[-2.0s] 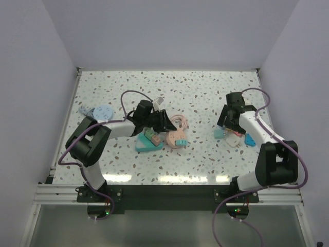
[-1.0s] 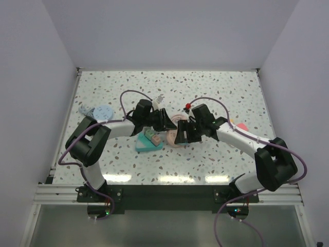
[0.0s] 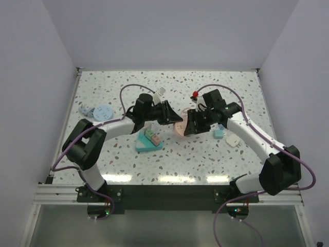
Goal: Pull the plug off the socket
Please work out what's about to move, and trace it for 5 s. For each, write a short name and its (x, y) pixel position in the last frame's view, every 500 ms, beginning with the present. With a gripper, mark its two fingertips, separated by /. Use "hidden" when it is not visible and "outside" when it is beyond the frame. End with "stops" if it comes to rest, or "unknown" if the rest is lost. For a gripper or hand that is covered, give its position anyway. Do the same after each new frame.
pink round socket: (182, 128) (184, 122) (174, 123) (174, 123) (163, 116) (120, 99) (121, 101) stops
robot's left gripper: (178, 121)/(181, 119) (180, 114)/(183, 112) (169, 114)/(173, 113) (170, 115)/(173, 114) (158, 107)/(161, 106) (113, 92)/(117, 89) (98, 106)/(105, 98) (91, 102)/(101, 91) (116, 119)/(127, 112) (132, 140)/(142, 136) (142, 144)/(146, 142)
robot's right gripper: (185, 134)/(192, 133) (187, 127)/(194, 126) (197, 115)/(205, 114) (231, 132)/(238, 136) (228, 126)/(243, 135) (208, 118)/(224, 124) (169, 128)/(183, 124) (148, 142)/(159, 134) (152, 141)/(156, 138) (152, 143)/(156, 140) (154, 144)/(158, 142)

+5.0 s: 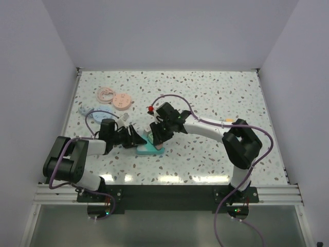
teal triangular socket: (150, 146) (154, 145) (157, 141) (159, 137) (157, 135) (157, 136) (156, 137) (156, 138) (158, 138) (160, 138) (157, 139)
dusty pink plug: (158, 145) (163, 144) (167, 140) (171, 129) (189, 115) (227, 128) (228, 133) hidden hidden hidden (226, 134)
green plug: (152, 138) (157, 137) (160, 134) (162, 130) (164, 130) (164, 132) (163, 133) (163, 133) (164, 134) hidden hidden
white plug: (148, 131) (152, 129) (155, 126) (159, 123) (165, 121) (167, 123) (166, 124) (166, 124) hidden (165, 124) (165, 126)
robot's left gripper: (142, 144)/(147, 142) (146, 142)/(150, 140) (150, 138)/(153, 137) (152, 131)/(155, 129) (150, 128)/(153, 126) (151, 128)/(154, 126) (151, 129)/(154, 128) (151, 130)/(153, 128) (151, 130)/(154, 128) (152, 131)/(155, 129) (150, 132)/(153, 130)
robot's right gripper: (154, 144)/(158, 142) (160, 143)/(164, 140) (163, 139)/(167, 137) (166, 130)/(170, 128) (187, 111)/(192, 110) (226, 122)/(231, 124) (214, 114)/(227, 117) (167, 130)/(177, 128) (161, 136)/(166, 135) (168, 134)/(172, 133) (193, 122)/(198, 122)

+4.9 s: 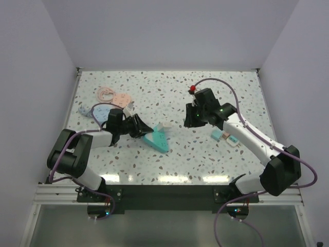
teal triangular socket: (157, 139) (156, 139) (156, 139) (157, 141) (158, 143) (158, 143) (158, 143) (160, 134) (156, 121) (137, 108) (111, 104)
white plug: (164, 126) (165, 126) (166, 126) (166, 128) (168, 130) (170, 131) hidden (226, 126) (226, 123) stops
robot's left gripper: (150, 132)/(153, 130) (150, 131)/(153, 129) (150, 131)/(153, 129) (151, 133)/(154, 131) (152, 133)/(155, 131) (154, 133)/(157, 132) (152, 135)/(155, 134) (154, 128)/(157, 126) (152, 117)/(155, 115) (125, 99)/(128, 97) (99, 100)/(101, 97)
robot's right gripper: (186, 124)/(190, 124) (218, 128)/(226, 130) (193, 117)/(210, 119) (165, 127)/(179, 126) (158, 132)/(170, 131) (164, 134)/(172, 133) (173, 125)/(182, 125) (219, 124)/(229, 129) (217, 119)/(232, 127) (217, 108)/(233, 116) (201, 112)/(215, 116)

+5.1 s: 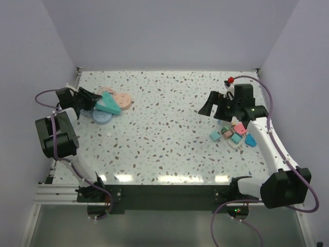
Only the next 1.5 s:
robot's left gripper: (98, 101)/(101, 96) (93, 101)/(100, 90) (113, 102)/(121, 98) (127, 107)/(134, 109)
robot's right gripper: (199, 112)/(214, 116) (195, 112)/(209, 115) (197, 110)/(211, 112) (207, 113)/(222, 113)

